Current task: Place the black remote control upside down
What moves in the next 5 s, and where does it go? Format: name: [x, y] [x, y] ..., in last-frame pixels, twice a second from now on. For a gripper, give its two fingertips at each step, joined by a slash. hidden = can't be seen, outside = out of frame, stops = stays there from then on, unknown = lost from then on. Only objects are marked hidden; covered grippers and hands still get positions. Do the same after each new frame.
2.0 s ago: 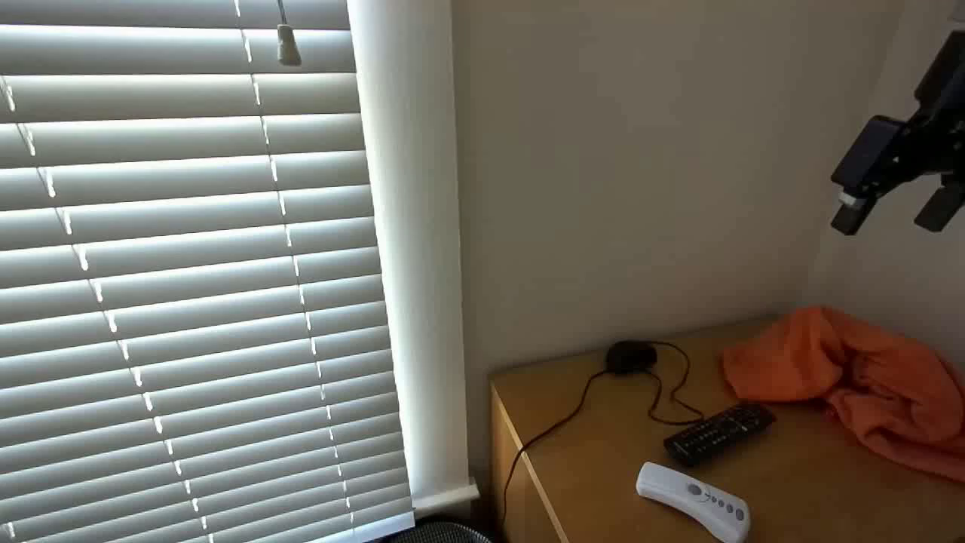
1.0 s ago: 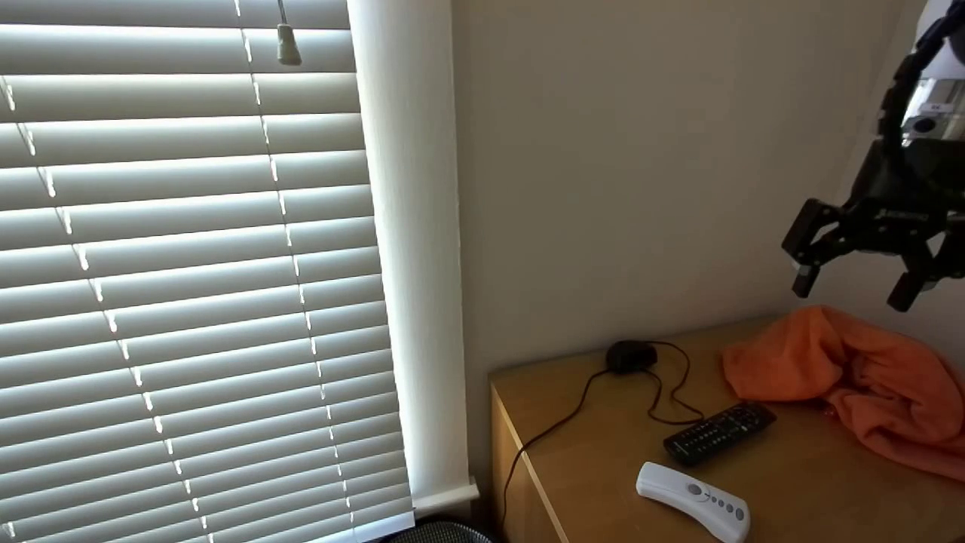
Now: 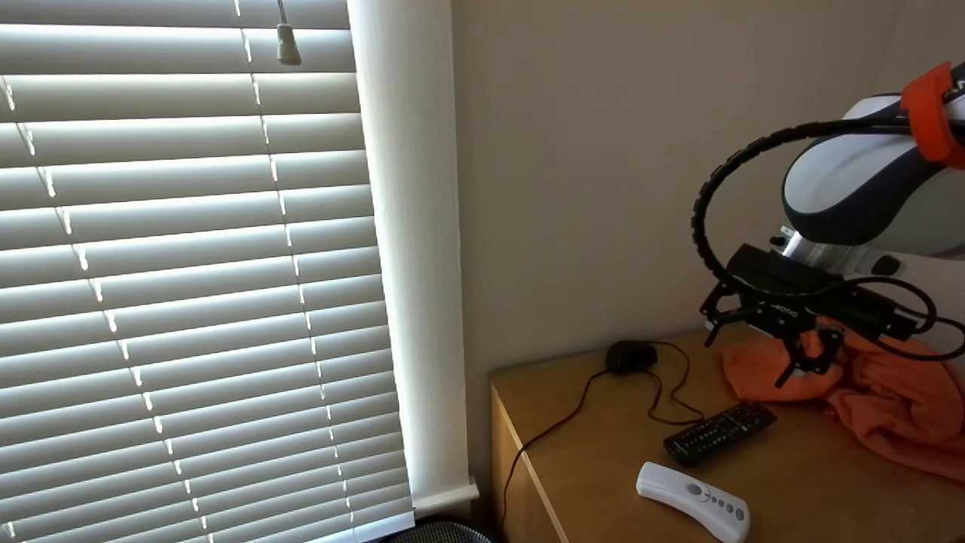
gripper: [776, 384]/[711, 349] [778, 401]/[712, 366] [757, 452]/[694, 413] [731, 457]/[673, 419] [713, 462]/[659, 427] [699, 466]/[662, 444] [712, 463]/[655, 431] [724, 454]/[666, 423] [757, 440]/[693, 408] [800, 467]/[724, 435] [771, 470]/[702, 436]

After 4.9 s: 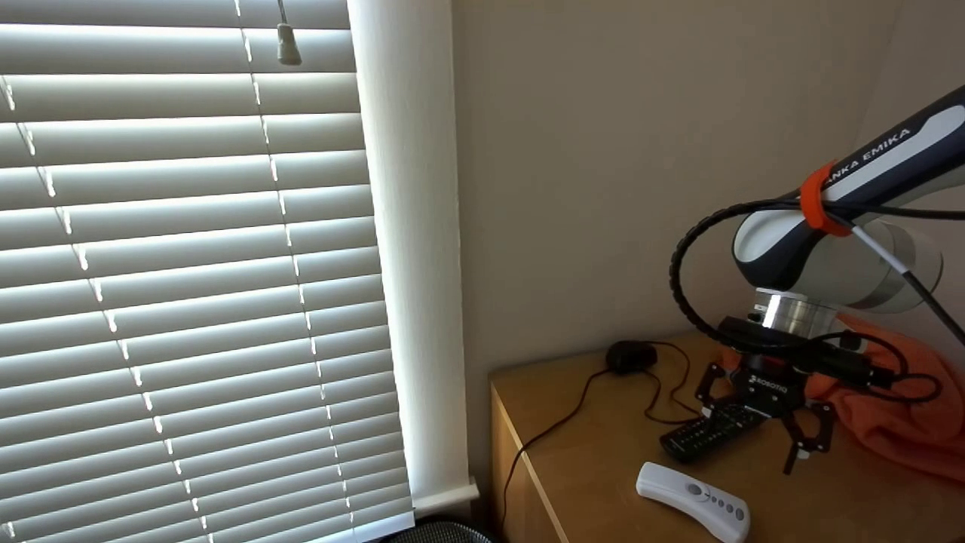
black remote control: [715, 430] [715, 430] [715, 430] [696, 421] [697, 416] [712, 404] [725, 394] [735, 389] [715, 411] [692, 434] [692, 434]
white remote control: [695, 501] [695, 501] [695, 501] [695, 501] [695, 501] [695, 501] [695, 501] [695, 501] [698, 514] [701, 526] [701, 526]
gripper: [785, 472]/[713, 439] [740, 459]/[678, 426] [720, 455]/[663, 424] [697, 456]/[660, 436] [695, 453]/[662, 434] [722, 421]/[686, 398] [746, 392]/[710, 368] [755, 385]/[719, 362] [750, 368]/[717, 346] [750, 366]/[718, 345] [783, 384]/[727, 352]

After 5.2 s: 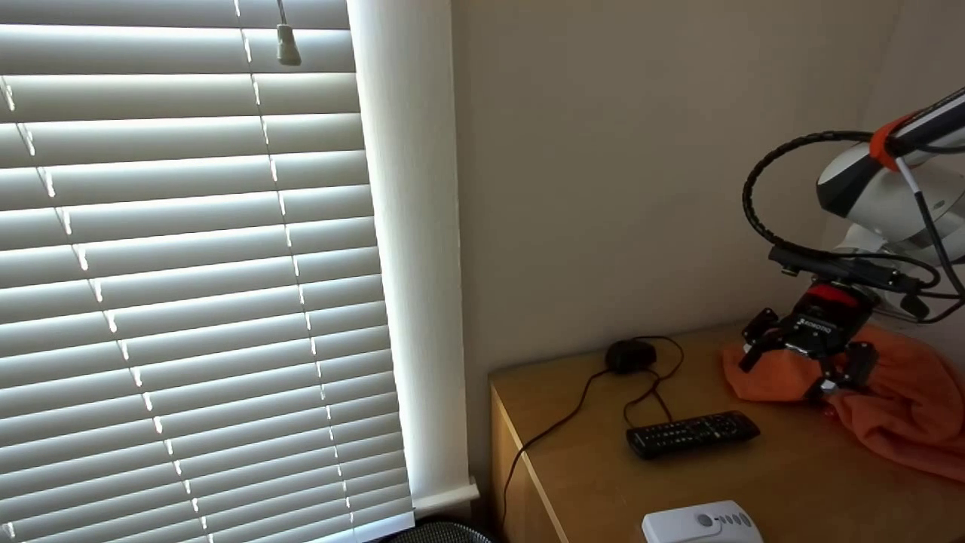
black remote control: [692, 434] [692, 434] [692, 434] [690, 433] [687, 431] [689, 423] [709, 408] [746, 401] [783, 406] [825, 400] [866, 386]
gripper: [806, 404]/[746, 373] [805, 441]/[751, 406] [780, 444]/[732, 408] [776, 448]/[729, 413] [750, 439]/[724, 418] [747, 431]/[722, 411] [777, 407]/[750, 389] [821, 388]/[793, 373] [859, 381]/[831, 367] [894, 358]/[868, 345] [916, 334]/[889, 321]

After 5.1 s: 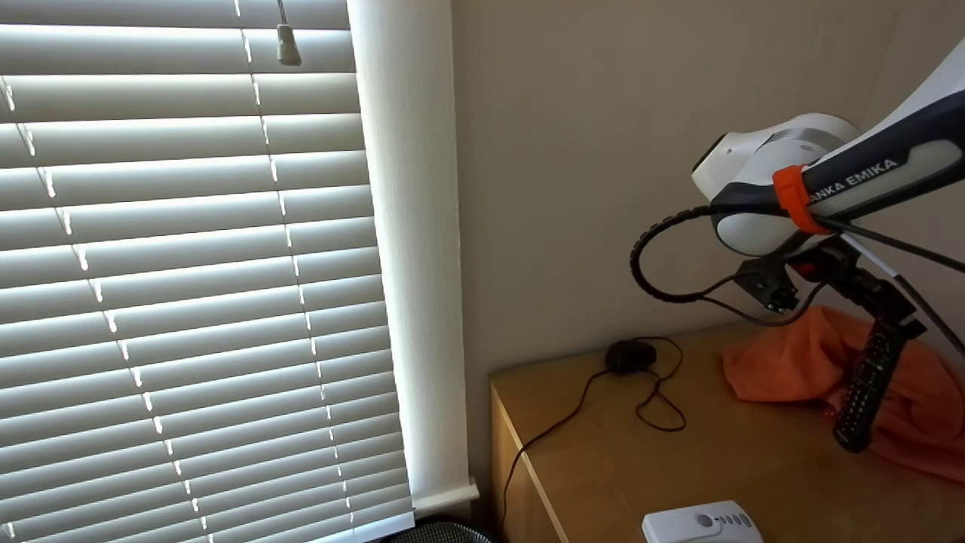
black remote control: [871, 385] [914, 380] [906, 378] [886, 377] [865, 376] [806, 405] [783, 416] stops
gripper: [918, 331]/[892, 318] [942, 312]/[915, 302] [902, 312]/[876, 301] [872, 322]/[848, 310] [868, 321]/[845, 309] [865, 323]/[838, 306] [851, 339]/[818, 317] [831, 342]/[800, 321] [786, 359]/[761, 333] [770, 372]/[750, 341] [813, 396]/[780, 364]

